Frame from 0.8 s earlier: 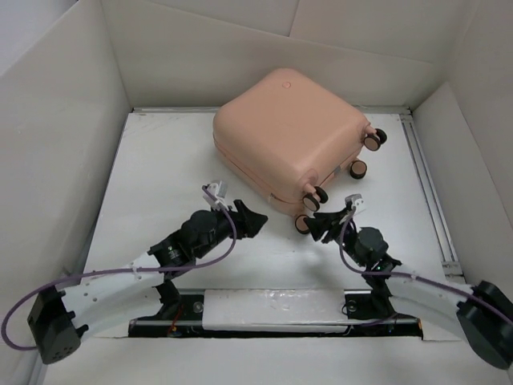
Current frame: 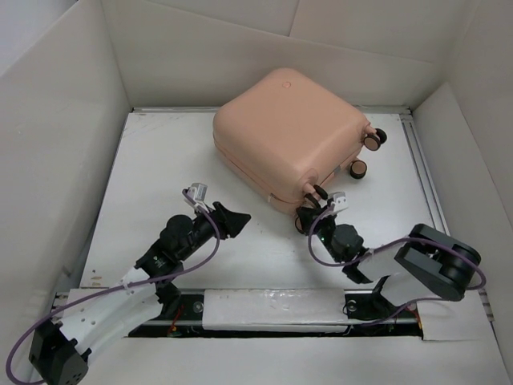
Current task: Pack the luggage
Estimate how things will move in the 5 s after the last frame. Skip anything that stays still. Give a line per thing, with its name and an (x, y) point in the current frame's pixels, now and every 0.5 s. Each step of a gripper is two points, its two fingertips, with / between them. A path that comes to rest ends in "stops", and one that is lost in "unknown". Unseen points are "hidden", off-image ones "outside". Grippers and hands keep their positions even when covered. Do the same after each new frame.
robot's left gripper: (237, 213)/(249, 214) (239, 219)/(249, 221) (238, 223)/(248, 224) (241, 222)/(250, 223) (285, 188)/(296, 189) (281, 183)/(293, 185) (277, 179)/(289, 180) (278, 182)/(289, 183) stops
robot's right gripper: (297, 207)/(299, 206) (298, 211)/(298, 211) (300, 205)/(303, 204) (300, 206)/(300, 206) (285, 222)/(285, 222) (305, 203)/(314, 202) (294, 208)/(305, 206) (303, 207)/(313, 205) (300, 204)/(310, 202) (301, 201)/(310, 199) (303, 200)/(304, 199)

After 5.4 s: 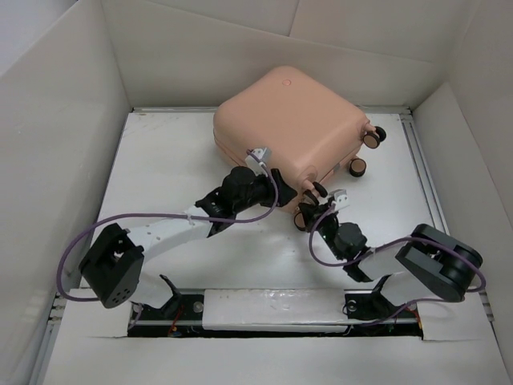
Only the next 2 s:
robot's left gripper: (284, 189)/(295, 191) (295, 193)/(305, 195) (295, 194)/(306, 194) (292, 174)/(314, 174) (219, 166)/(243, 164)
robot's right gripper: (298, 204)/(298, 204) (286, 207)/(286, 207) (270, 200)/(270, 200) (248, 197)/(255, 196) (249, 209)/(271, 196)

